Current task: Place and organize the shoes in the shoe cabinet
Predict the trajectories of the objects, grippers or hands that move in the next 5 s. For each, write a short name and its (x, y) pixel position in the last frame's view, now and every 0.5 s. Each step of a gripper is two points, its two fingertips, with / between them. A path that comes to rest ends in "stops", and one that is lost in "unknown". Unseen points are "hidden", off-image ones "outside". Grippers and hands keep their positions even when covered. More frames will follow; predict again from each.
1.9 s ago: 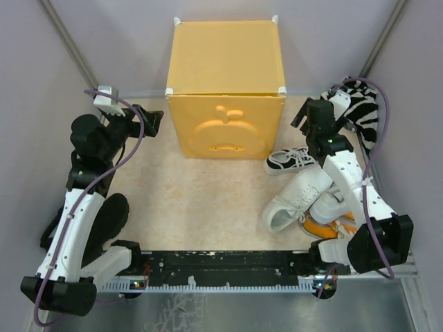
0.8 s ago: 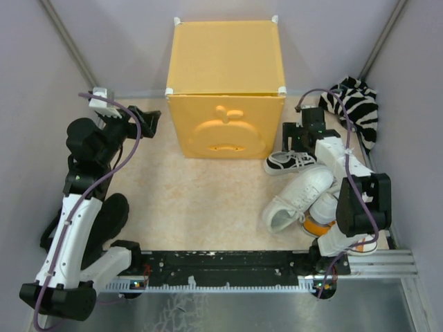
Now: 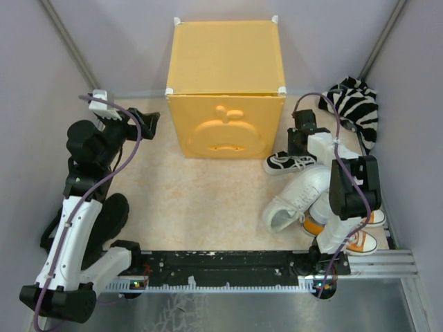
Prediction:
yellow cabinet door: (226, 128) (226, 129) (226, 131) (220, 142) (204, 156) (169, 170) (143, 169) (139, 168) (140, 168) (137, 167) (136, 167)
white sneaker: (297, 199) (297, 199) (297, 199) (297, 199) (297, 199) (299, 198) (302, 197) (302, 197) (301, 196) (277, 190) (233, 181)
black sneaker with white laces: (296, 162) (309, 155) stops
robot's left gripper: (133, 110)/(158, 113) (133, 111)/(157, 113) (133, 111)/(157, 113) (133, 92)/(157, 96) (135, 88)/(156, 96) (144, 92)/(161, 100) (168, 99)/(182, 104) (179, 122)/(194, 128) (167, 133)/(186, 138) (162, 134)/(182, 139) (160, 132)/(181, 138)
robot's right gripper: (291, 155)/(296, 155) (311, 147)/(311, 147) (299, 145)/(318, 148) (281, 137)/(300, 138) (252, 167)/(270, 161) (263, 192)/(280, 188) (254, 212)/(271, 207) (263, 220)/(282, 215) (259, 226)/(277, 223) (256, 222)/(257, 222) (217, 223)/(218, 222)

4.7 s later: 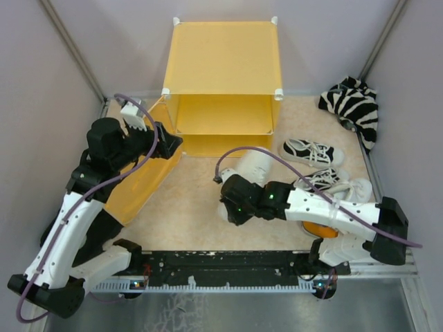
white sneaker: (245, 183) (224, 178) (202, 174) stops
white sneaker: (341, 201) (341, 201) (341, 201) (341, 201) (341, 201) (341, 202) (342, 205) (306, 190) (266, 177) (248, 181) (232, 186)
black sneaker with white laces: (318, 185) (318, 185) (318, 185) (318, 185) (318, 185) (318, 185) (318, 185) (318, 186) (318, 188) (303, 201) (285, 216)
robot's right gripper: (231, 218)/(231, 218) (209, 217)/(210, 216) (199, 201)/(210, 189) (272, 175)/(293, 174) (307, 180)/(330, 185) (315, 192)/(338, 197) (318, 198)/(319, 198) (278, 185)/(279, 185) (241, 186)/(242, 185) (214, 196)/(214, 196) (207, 196)/(220, 185)

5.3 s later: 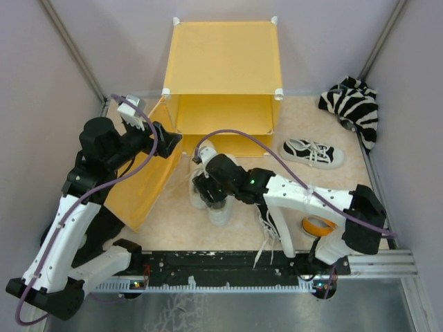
yellow cabinet door: (140, 169) (139, 168) (141, 169) (145, 170) (154, 172) (165, 173) (177, 171) (180, 170) stops
black sneaker with white laces: (276, 223) (278, 223) (278, 223) (278, 223) (274, 220) (267, 214) (269, 212) stops
robot's left gripper: (159, 126)/(181, 135) (147, 123)/(170, 130) (147, 120)/(171, 128) (147, 121)/(171, 129) (148, 122)/(172, 130) (148, 122)/(171, 130) (148, 122)/(171, 130) (149, 124)/(173, 131) (147, 123)/(171, 131) (146, 125)/(170, 133) (144, 126)/(169, 134)
robot's right gripper: (202, 197)/(214, 186) (200, 196)/(211, 185) (217, 190)/(230, 184) (251, 194)/(273, 188) (266, 204)/(280, 201) (271, 194)/(277, 195) (281, 195)/(291, 201) (281, 194)/(299, 202) (274, 181)/(298, 180) (273, 190)/(295, 194) (278, 195)/(286, 198)

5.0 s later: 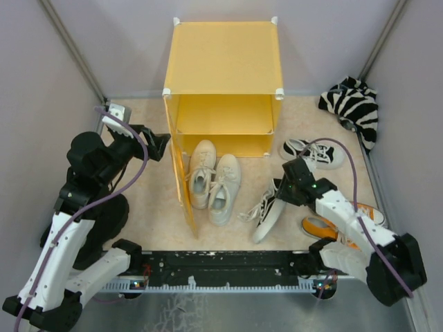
black sneaker with white laces: (270, 210) (278, 191) (279, 195) (280, 207) (280, 207) (280, 207) (280, 207) (280, 207) (280, 207) (279, 206) (274, 194)
robot's left gripper: (144, 126)/(169, 134) (150, 126)/(173, 134) (151, 126)/(174, 134) (150, 127)/(173, 135) (149, 129)/(172, 137) (150, 130)/(174, 138) (154, 130)/(176, 139) stops
robot's right gripper: (279, 194)/(287, 197) (293, 184)/(301, 195) (293, 177)/(309, 191) (286, 176)/(306, 180) (278, 181)/(295, 176) (295, 180)/(315, 171) (294, 186)/(312, 174) (292, 187)/(309, 174) (296, 189)/(311, 174) (298, 198)/(313, 183) (305, 187)/(306, 187)

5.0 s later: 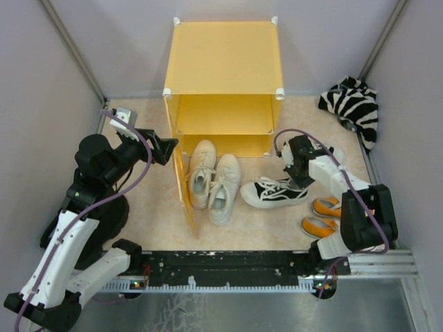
black sneaker with white laces: (274, 193) (264, 163) (260, 180) (254, 187) (254, 187) (254, 187) (252, 190) (243, 167) (230, 138) (215, 122) (209, 119)
robot's left gripper: (154, 131)/(177, 140) (155, 132)/(177, 140) (155, 132)/(177, 140) (155, 132)/(177, 140) (155, 132)/(177, 140) (155, 132)/(177, 139) (156, 130)/(178, 137) (150, 132)/(173, 138) (142, 131)/(167, 139) (139, 132)/(164, 140) (139, 135)/(164, 143)
robot's right gripper: (304, 186)/(304, 186) (294, 173)/(295, 173) (283, 201)/(285, 202) (274, 201)/(282, 205) (269, 199)/(287, 203) (271, 194)/(281, 193) (272, 202)/(273, 202) (265, 168)/(265, 168) (251, 153)/(251, 153) (233, 136)/(233, 136) (216, 125)/(228, 129)

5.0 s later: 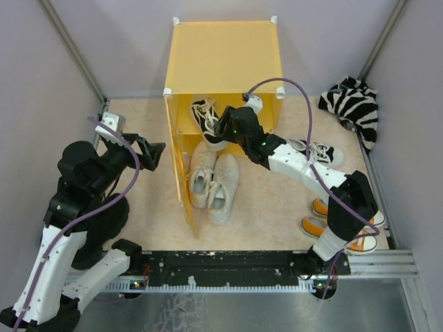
black sneaker with white laces: (208, 119) (213, 117) (212, 117) (210, 114) (206, 111) (206, 111) (206, 111) (206, 111) (206, 111) (204, 110) (193, 109)
robot's left gripper: (139, 135)/(164, 143) (137, 135)/(163, 143) (134, 135)/(161, 142) (127, 133)/(155, 139) (125, 132)/(153, 138) (145, 122)/(168, 131) (170, 115)/(187, 124) (177, 118)/(194, 126) (170, 120)/(189, 128) (163, 123)/(184, 132) (160, 124)/(182, 132)
robot's right gripper: (215, 125)/(228, 129) (211, 122)/(227, 125) (221, 144)/(235, 149) (215, 141)/(227, 146) (200, 133)/(211, 136) (203, 131)/(216, 134) (215, 126)/(228, 128) (204, 122)/(216, 124) (202, 115)/(215, 120) (204, 113)/(208, 115) (195, 112)/(197, 112)

